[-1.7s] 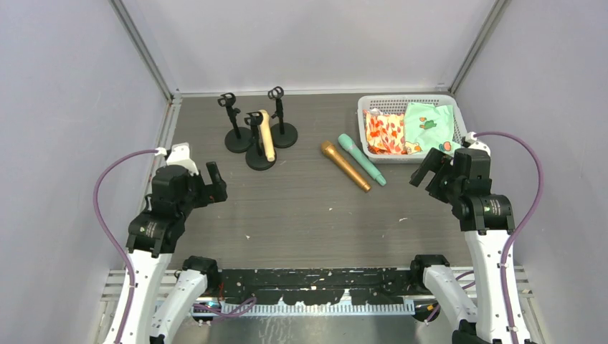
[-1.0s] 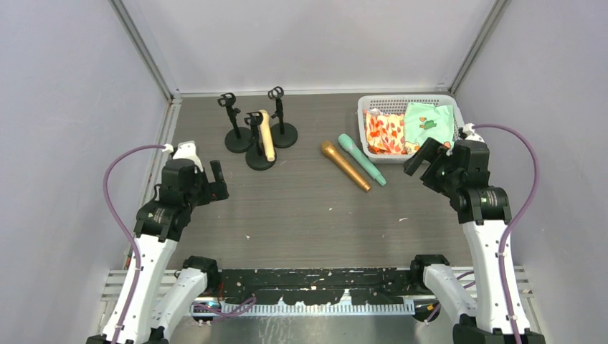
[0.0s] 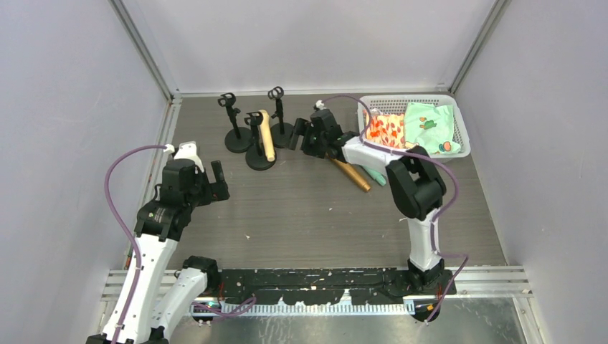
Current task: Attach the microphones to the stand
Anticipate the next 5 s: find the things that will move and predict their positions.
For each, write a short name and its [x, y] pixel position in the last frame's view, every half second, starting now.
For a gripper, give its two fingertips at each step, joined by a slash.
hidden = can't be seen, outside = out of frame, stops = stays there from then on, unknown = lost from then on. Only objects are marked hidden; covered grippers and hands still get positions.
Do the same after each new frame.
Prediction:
cream microphone: [267, 135] [267, 135] [266, 135] [265, 133] [268, 138] [286, 163] [318, 196] [332, 212] [333, 214] [333, 214] [336, 206]
robot's right gripper: [286, 146]/[305, 152] [270, 139]/[287, 147] [264, 140]/[277, 148] [263, 142]/[271, 148] [266, 148]/[273, 151] [284, 175]/[293, 176] [324, 215]/[334, 211] [334, 231]/[350, 225] [323, 227]/[346, 219] [321, 208]/[340, 203] [327, 202]/[338, 199]

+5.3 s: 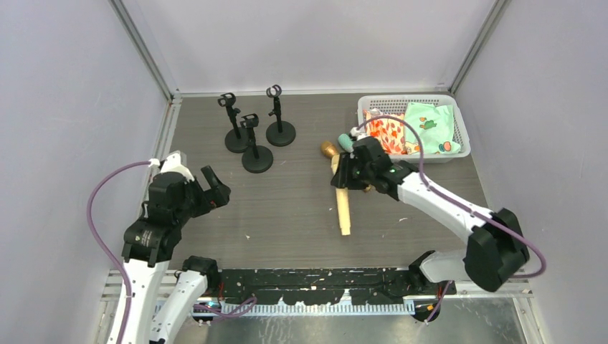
cream microphone: [341, 194] [350, 177] [351, 179] [349, 175] [344, 171] [340, 170] [337, 170] [336, 172] [335, 173] [352, 179] [359, 184]
robot's left gripper: [201, 198]/[228, 188] [223, 190]/[246, 184] [284, 184]/[309, 191] [301, 176]/[324, 182] [315, 179]/[336, 188] [324, 178]/[342, 185] [334, 181]/[341, 184] [332, 183]/[340, 187] [323, 180]/[338, 187] [239, 147]/[265, 142] [227, 135]/[250, 128]
robot's right gripper: [333, 183]/[343, 183] [346, 161]/[355, 165] [348, 162]/[356, 167] [347, 158]/[353, 162] [341, 155]/[346, 158] [335, 153]/[339, 156] [336, 153]/[339, 157] [334, 150]/[341, 159] [328, 152]/[333, 157] [352, 159]/[360, 164] [354, 167]/[363, 171]

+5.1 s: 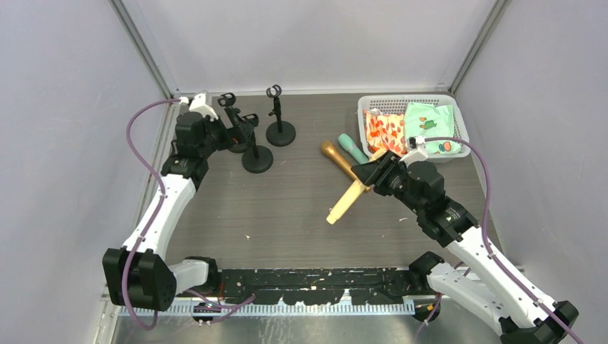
cream microphone: [359, 184] [360, 189] [362, 191] [363, 194] [368, 196] [370, 197] [371, 198] [371, 197] [372, 196] [373, 195] [368, 180]
black microphone stand: [254, 146] [254, 146] [254, 146] [255, 147] [279, 169] [285, 178] stops
robot's left gripper: [229, 133]/[252, 126] [232, 125]/[255, 120] [241, 119]/[261, 115] [250, 118]/[261, 117] [276, 142]/[287, 141] [281, 154]/[292, 149] [281, 154]/[291, 149] [279, 156]/[298, 150] [282, 157]/[297, 153] [281, 157]/[296, 154] [269, 141]/[294, 140]
robot's right gripper: [354, 168]/[363, 172] [356, 172]/[366, 177] [357, 175]/[367, 179] [358, 178]/[368, 182] [363, 180]/[374, 183] [366, 180]/[377, 184] [366, 180]/[377, 184] [367, 179]/[378, 183] [368, 179]/[379, 183] [369, 179]/[380, 183] [372, 167]/[383, 172]

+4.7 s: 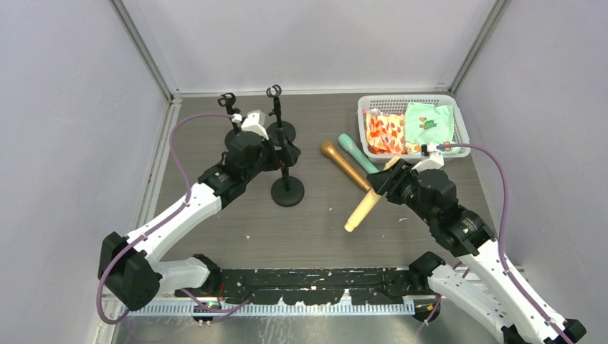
cream microphone: [373, 193] [363, 169] [350, 147] [349, 137] [356, 137] [363, 140] [370, 142] [375, 146] [353, 146] [348, 145] [344, 144]
black microphone stand: [286, 180] [286, 180] [286, 180] [286, 180] [288, 180] [291, 181] [294, 181] [308, 189] [315, 193] stops
robot's left gripper: [275, 154]/[298, 150] [264, 136]/[289, 140] [263, 145]/[287, 153] [264, 176]/[287, 182] [271, 168]/[294, 174] [279, 158]/[296, 161] [289, 159]/[296, 161] [313, 170]/[319, 173] [318, 173]/[324, 176] stops
robot's right gripper: [370, 176]/[381, 180] [367, 151]/[378, 157] [344, 122]/[354, 125] [346, 117]/[357, 120] [354, 121]/[366, 124] [358, 125]/[370, 127] [363, 126]/[376, 128] [366, 131]/[379, 130] [343, 132]/[355, 129] [339, 131]/[352, 127] [337, 126]/[351, 121]

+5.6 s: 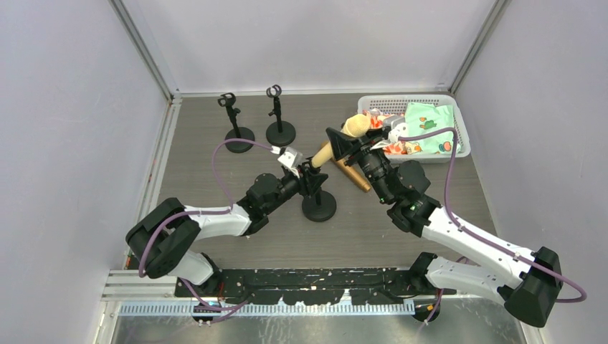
cream microphone: [340, 143] [339, 145] [336, 146] [333, 147] [331, 148] [331, 149] [336, 150] [338, 152] [341, 158] [340, 165] [340, 169]
robot's right gripper: [331, 127]/[344, 122] [332, 133]/[346, 128] [327, 139]/[341, 133] [323, 139]/[336, 133] [321, 141]/[332, 136] [320, 141]/[331, 136] [327, 146]/[338, 142] [336, 158]/[357, 150] [344, 160]/[367, 153] [342, 158]/[368, 155] [341, 172]/[360, 169]

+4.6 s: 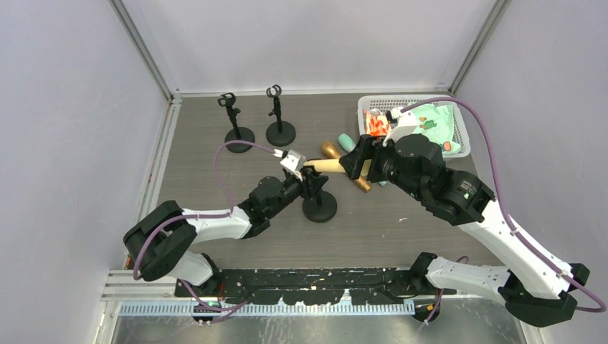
cream microphone: [340, 166] [340, 170] [338, 172] [333, 172] [326, 173] [324, 171] [320, 169] [318, 167] [318, 167] [320, 181] [310, 182]
black microphone stand: [318, 193] [317, 194] [316, 195] [316, 194] [315, 194] [315, 194] [315, 194] [315, 194] [315, 194] [316, 205] [311, 209]
robot's left gripper: [322, 173]/[327, 177] [323, 175]/[329, 179] [323, 175]/[329, 179] [318, 173]/[324, 177] [316, 173]/[322, 176] [316, 173]/[322, 176] [317, 173]/[323, 176] [318, 173]/[324, 177] [317, 173]/[323, 176] [323, 185]/[329, 189] [313, 187]/[319, 190]
robot's right gripper: [342, 159]/[366, 157] [341, 173]/[359, 170] [342, 174]/[358, 171] [335, 177]/[350, 173] [328, 188]/[343, 183] [325, 183]/[340, 179] [319, 179]/[333, 175] [316, 178]/[330, 173] [316, 178]/[331, 171] [321, 182]/[344, 171] [332, 186]/[353, 174]

